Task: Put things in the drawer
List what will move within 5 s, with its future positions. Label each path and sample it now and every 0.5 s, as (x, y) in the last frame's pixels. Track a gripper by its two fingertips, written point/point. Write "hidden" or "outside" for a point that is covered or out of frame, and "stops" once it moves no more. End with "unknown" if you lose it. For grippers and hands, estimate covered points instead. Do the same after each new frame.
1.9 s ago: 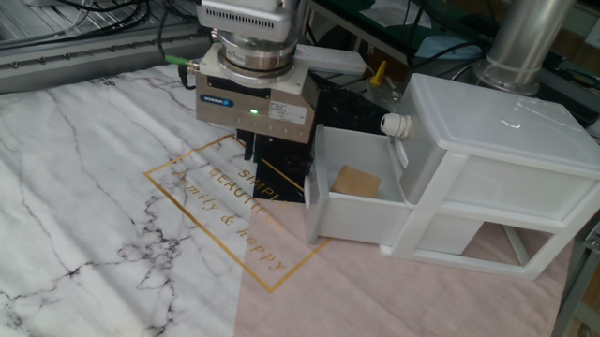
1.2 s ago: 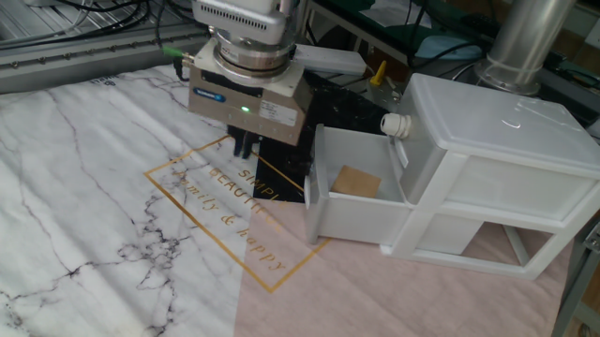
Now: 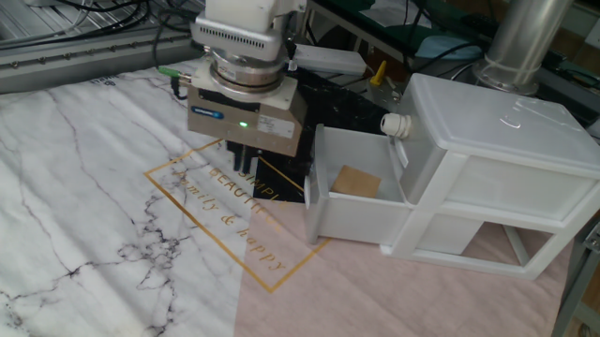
white plastic drawer with black knob: (390, 194) (390, 194) (390, 194) (390, 194) (390, 194) (391, 194) (395, 194) (400, 195) (406, 196) (412, 197) (412, 197)
tan wooden block: (355, 184) (355, 184) (355, 184) (355, 184) (355, 184) (356, 185) (360, 185) (365, 186) (372, 187) stops
gripper: (241, 165)/(237, 164) (267, 160)/(262, 159) (273, 159)/(268, 158) (276, 156)/(271, 155) (276, 154)/(271, 153) (277, 156)/(272, 155) (285, 158)/(280, 158) (291, 160)/(286, 159) (300, 160)/(295, 160) (310, 160)/(304, 160) (305, 158)/(300, 157)

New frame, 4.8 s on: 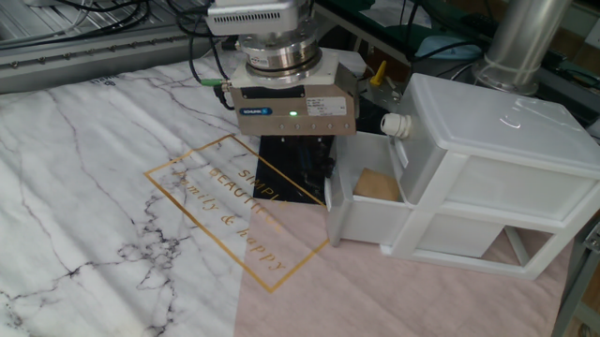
white plastic drawer with black knob: (412, 197) (412, 197) (412, 197) (412, 197) (417, 197) (425, 198) (432, 199) (440, 200) (447, 201) stops
tan wooden block: (377, 188) (377, 188) (377, 188) (377, 188) (382, 189) (390, 190) (396, 190) (403, 191) (410, 193) stops
gripper: (312, 159)/(307, 159) (295, 156)/(290, 156) (291, 163)/(286, 163) (302, 166)/(297, 166) (310, 167)/(305, 167) (316, 167)/(311, 167) (327, 168)/(322, 168) (337, 167)/(332, 168) (344, 167)/(339, 168) (337, 167)/(332, 167) (305, 169)/(300, 169)

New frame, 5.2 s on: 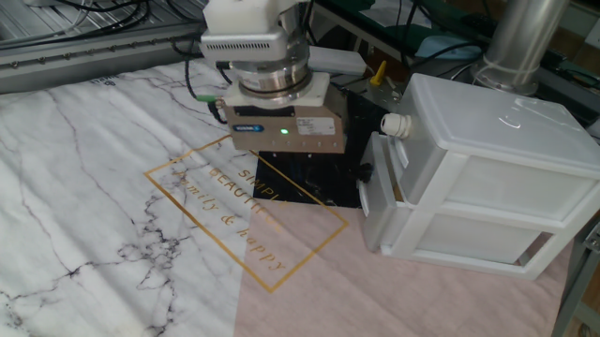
white plastic drawer with black knob: (449, 201) (449, 201) (450, 201) (456, 202) (461, 203) (464, 204) (470, 206) stops
gripper: (303, 173)/(298, 173) (321, 182)/(316, 182) (338, 175)/(334, 175) (346, 170)/(341, 170) (356, 168)/(351, 168) (363, 169)/(358, 169) (376, 169)/(372, 169) (345, 170)/(340, 169) (256, 181)/(251, 179) (166, 153)/(162, 150) (147, 150)/(145, 147)

